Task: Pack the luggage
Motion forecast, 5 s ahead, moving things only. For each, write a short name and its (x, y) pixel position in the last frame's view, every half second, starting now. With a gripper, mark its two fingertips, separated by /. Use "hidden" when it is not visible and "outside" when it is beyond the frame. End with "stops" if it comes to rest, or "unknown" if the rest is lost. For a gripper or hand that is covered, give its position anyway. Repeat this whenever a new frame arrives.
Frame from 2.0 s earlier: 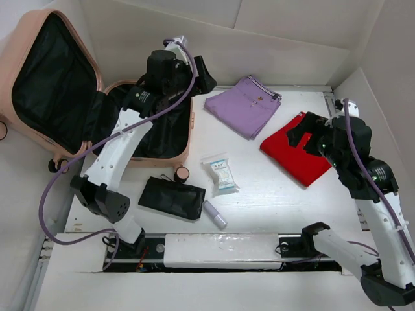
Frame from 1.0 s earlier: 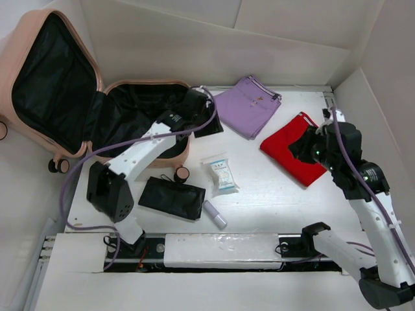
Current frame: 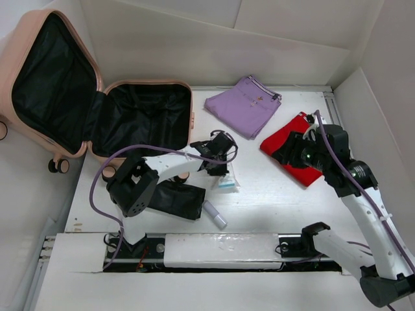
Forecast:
white plastic packet: (222, 173) (180, 128) (144, 129) (139, 133) stops
small lavender bottle: (215, 214) (215, 214) (215, 214) (216, 213) (219, 212) (218, 208) (184, 148) (164, 140) (150, 146) stops
robot's left gripper: (222, 174)/(224, 174) (200, 113)/(202, 113) (146, 126)/(163, 115) (147, 135)/(163, 126) (154, 131)/(170, 123) (158, 120)/(172, 111) (158, 110)/(170, 102) (151, 124)/(165, 114) (143, 130)/(158, 118) (147, 131)/(162, 119) (151, 139)/(166, 128)
robot's right gripper: (273, 153)/(283, 155) (265, 155)/(275, 156) (218, 181)/(221, 179) (202, 208)/(214, 202) (210, 217)/(221, 212) (215, 206)/(221, 204) (188, 144)/(195, 143) (156, 134)/(161, 135) (148, 133)/(159, 136) (196, 136)/(196, 136) (199, 202)/(213, 199)

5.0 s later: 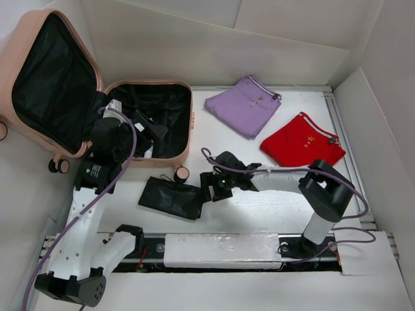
black pouch: (172, 198) (165, 198) (191, 181) (180, 137) (167, 117) (170, 124) (170, 124) (170, 124) (165, 118) (150, 103) (124, 95)
robot's left gripper: (151, 139)/(166, 128) (151, 141)/(166, 130) (151, 138)/(165, 127) (146, 114)/(161, 103) (137, 103)/(152, 92) (156, 108)/(169, 98) (201, 111)/(218, 105) (137, 100)/(152, 86) (147, 114)/(163, 102) (143, 111)/(160, 99) (133, 99)/(150, 87)
robot's right gripper: (199, 202)/(213, 199) (194, 195)/(194, 195) (213, 180)/(213, 180) (211, 122)/(211, 122) (165, 92)/(165, 92) (210, 103)/(219, 106) (224, 116)/(237, 116) (188, 116)/(203, 118) (187, 121)/(196, 122) (176, 110)/(176, 110) (141, 84)/(152, 88)

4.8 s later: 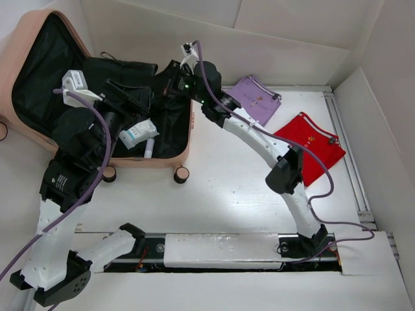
white plastic packet: (139, 133) (142, 128) (143, 125) (143, 125) (143, 125) (143, 125) (143, 125) (143, 125) hidden hidden hidden
black pouch: (121, 76) (131, 127) (133, 138) stops
folded purple garment: (245, 107) (245, 107) (245, 107) (245, 107) (245, 107) (246, 106) (245, 105) (217, 103) (161, 117) (149, 125) (148, 126)
robot's left gripper: (133, 100)/(150, 87) (140, 97)/(158, 85) (199, 105)/(216, 97) (227, 121)/(238, 113) (226, 129)/(236, 120) (231, 123)/(238, 115) (232, 119)/(234, 118) (213, 80)/(215, 79) (129, 107)/(131, 106) (114, 124)/(121, 118) (150, 105)/(166, 97)
robot's right gripper: (147, 80)/(148, 81) (167, 108)/(181, 113) (250, 96)/(250, 96) (264, 141)/(276, 145) (260, 149)/(272, 151) (267, 148)/(280, 150) (274, 146)/(286, 147) (265, 139)/(277, 140) (259, 137)/(270, 138) (254, 138)/(266, 139) (275, 134)/(275, 134)

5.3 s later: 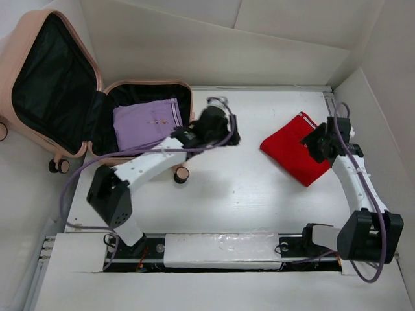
folded red garment: (303, 149) (303, 149) (287, 143) (272, 145) (272, 145) (269, 142) (228, 118) (146, 104) (140, 117) stops
robot's left gripper: (223, 138)/(239, 138) (242, 166)/(257, 168) (234, 165)/(249, 167) (235, 160)/(249, 158) (240, 161)/(251, 154) (253, 154)/(254, 153) (214, 104)/(216, 103) (124, 134)/(126, 132) (96, 133)/(107, 119) (57, 155)/(64, 134) (26, 138)/(32, 120)
robot's right gripper: (301, 142)/(310, 152) (321, 162)/(326, 171) (297, 161)/(297, 161) (273, 157)/(288, 167) (268, 149)/(283, 158) (263, 151)/(278, 159) (260, 146)/(274, 152) (253, 147)/(268, 152) (245, 151)/(259, 154) (233, 184)/(238, 182) (227, 195)/(236, 187)

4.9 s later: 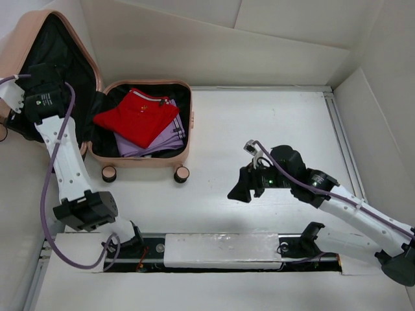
pink hard-shell suitcase: (97, 101) (98, 100) (128, 111) (134, 119) (137, 120) (142, 121) (171, 123) (203, 124) (207, 125) (207, 125) (200, 125)
robot's left gripper: (27, 137)/(34, 119) (28, 125)/(30, 122) (154, 145)/(167, 139) (173, 111)/(192, 103) (68, 89)/(74, 76) (89, 117)/(94, 108) (122, 131)/(129, 123) (151, 162)/(163, 155) (154, 124)/(172, 114) (143, 90)/(156, 78) (147, 120)/(157, 111)
robot's right gripper: (228, 195)/(236, 187) (227, 194)/(236, 187) (224, 194)/(234, 188) (225, 181)/(225, 181) (216, 154)/(216, 154) (213, 132)/(214, 132) (230, 113)/(235, 114) (244, 93)/(249, 94) (238, 91)/(252, 92) (257, 146)/(257, 146) (251, 143)/(251, 143)

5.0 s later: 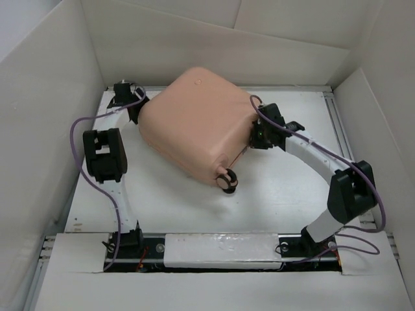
pink hard-shell suitcase: (200, 125) (205, 131) (211, 136) (216, 141) (216, 141) (217, 140) (219, 138) (220, 137) (219, 137) (219, 138) (224, 135)
robot's left gripper: (148, 117)/(158, 108) (151, 166)/(159, 161) (149, 160)/(152, 158) (160, 180)/(166, 177) (171, 184)/(176, 180) (172, 185)/(176, 182) (175, 182)/(178, 179) (174, 179)/(176, 177) (172, 179)/(174, 176) (174, 180)/(177, 177) (188, 182)/(192, 180)
robot's right gripper: (251, 146)/(251, 146) (244, 91)/(244, 91) (234, 107)/(240, 107) (228, 193)/(230, 192) (227, 200)/(235, 197) (229, 200)/(236, 196) (218, 199)/(225, 194) (219, 200)/(230, 195) (225, 201)/(235, 197) (220, 190)/(227, 186) (236, 187)/(236, 187)

